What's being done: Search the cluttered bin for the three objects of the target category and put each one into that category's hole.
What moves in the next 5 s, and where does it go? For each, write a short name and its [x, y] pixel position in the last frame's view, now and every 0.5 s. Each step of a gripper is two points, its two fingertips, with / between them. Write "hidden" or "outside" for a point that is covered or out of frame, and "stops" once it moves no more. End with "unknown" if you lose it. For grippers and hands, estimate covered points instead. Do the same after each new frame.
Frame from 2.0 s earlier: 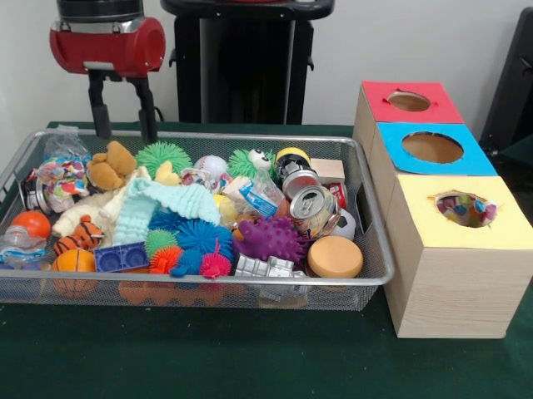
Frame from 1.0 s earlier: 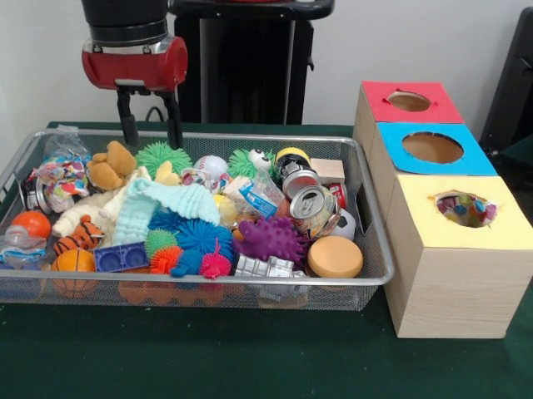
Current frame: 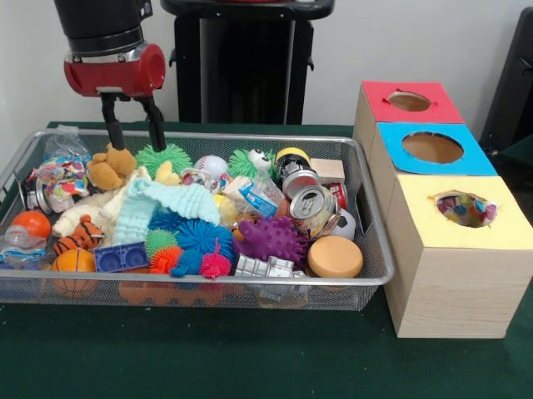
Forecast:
gripper: [151, 151]/[121, 151] [145, 154]/[115, 155] [153, 159]/[124, 160] [135, 158]/[106, 159] [116, 156]/[85, 158] [95, 152]/[63, 154] [52, 161]/[20, 164] [57, 171]/[24, 173] [82, 178]/[49, 181] [85, 181]/[53, 184] [74, 178]/[42, 181]

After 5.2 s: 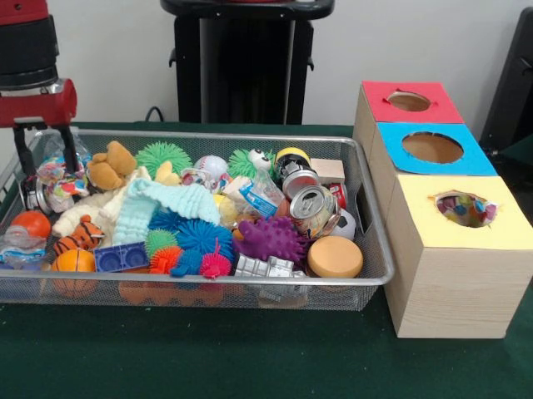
gripper: [63, 175]/[32, 177] [59, 167]/[29, 170] [86, 158]/[57, 161] [99, 166]/[70, 170] [105, 174]/[76, 178] [71, 162]/[40, 163] [47, 156]/[16, 157] [80, 178]/[50, 180] [98, 192]/[68, 195] [88, 192]/[60, 194] [70, 193]/[70, 193]

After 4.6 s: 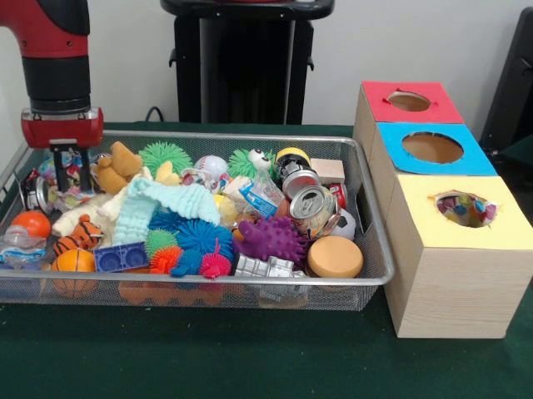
crumpled polka-dot wrapping paper: [71, 182] [69, 181] [67, 159] [86, 100] [164, 55] [270, 30] [337, 24] [391, 50] [415, 86] [411, 106] [445, 119]
gripper: [83, 193]/[62, 194] [68, 193]/[68, 193] [58, 167]/[58, 167] [62, 105]/[62, 105] [143, 56]/[143, 56] [261, 16]/[261, 16] [327, 8]/[327, 8] [390, 35]/[390, 35] [410, 78]/[410, 78] [406, 98]/[406, 98] [437, 106]/[437, 106]

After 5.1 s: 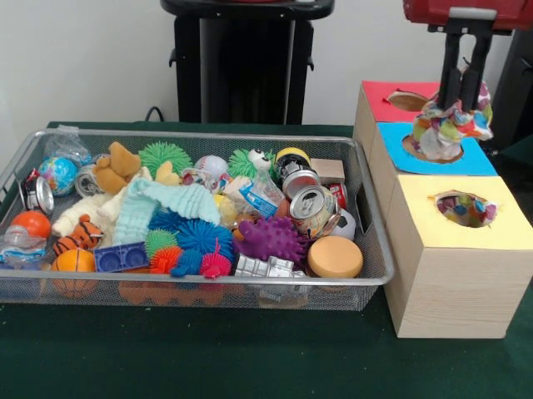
crumpled polka-dot wrapping paper: [452, 121] [474, 140] [445, 165] [413, 182] [425, 173] [442, 167] [443, 175] [451, 172] [487, 156] [487, 177] [471, 195]
gripper: [450, 109]/[450, 109] [476, 130]/[476, 130] [441, 159]/[441, 159] [406, 178]/[406, 178] [424, 168]/[424, 168] [442, 160]/[442, 160] [439, 171]/[439, 171] [446, 165]/[446, 165] [488, 149]/[488, 149] [484, 172]/[484, 172] [464, 192]/[464, 192]

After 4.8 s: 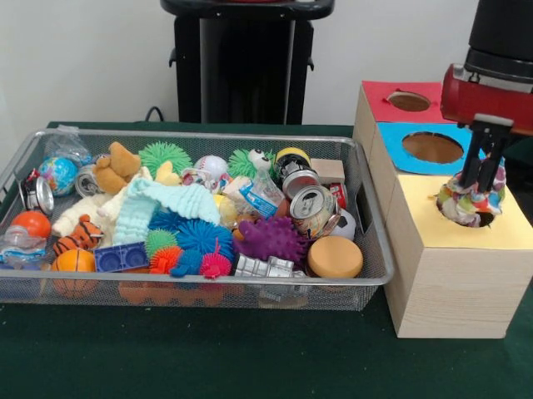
crumpled polka-dot wrapping paper: [471, 195] [470, 197] [465, 201] [453, 205] [469, 196] [528, 159] [518, 160] [494, 162] [475, 173] [471, 179] [475, 189]
gripper: [468, 188]/[468, 188] [462, 192]/[462, 192] [449, 207]/[449, 207] [415, 232]/[415, 232] [448, 204]/[448, 204] [527, 145]/[527, 145] [514, 143]/[514, 143] [474, 151]/[474, 151] [453, 163]/[453, 163] [449, 168]/[449, 168] [449, 179]/[449, 179]

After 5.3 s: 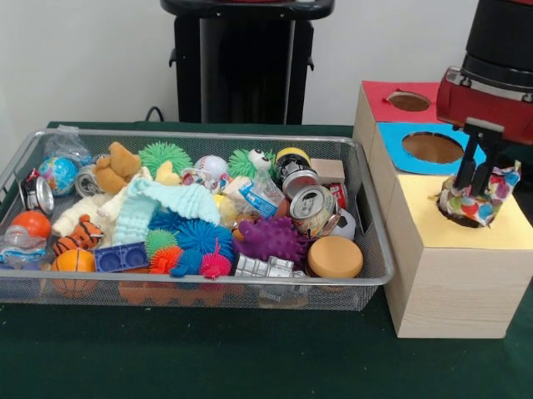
crumpled polka-dot wrapping paper: [477, 196] [481, 197] [470, 200] [448, 206] [454, 205] [482, 201] [481, 202] [456, 207] [457, 201] [454, 193] [462, 198]
gripper: [462, 190]/[462, 190] [487, 198]/[487, 198] [469, 203]/[469, 203] [413, 214]/[413, 214] [434, 210]/[434, 210] [475, 192]/[475, 192] [461, 192]/[461, 192] [436, 196]/[436, 196] [434, 190]/[434, 190] [429, 183]/[429, 183] [448, 182]/[448, 182]

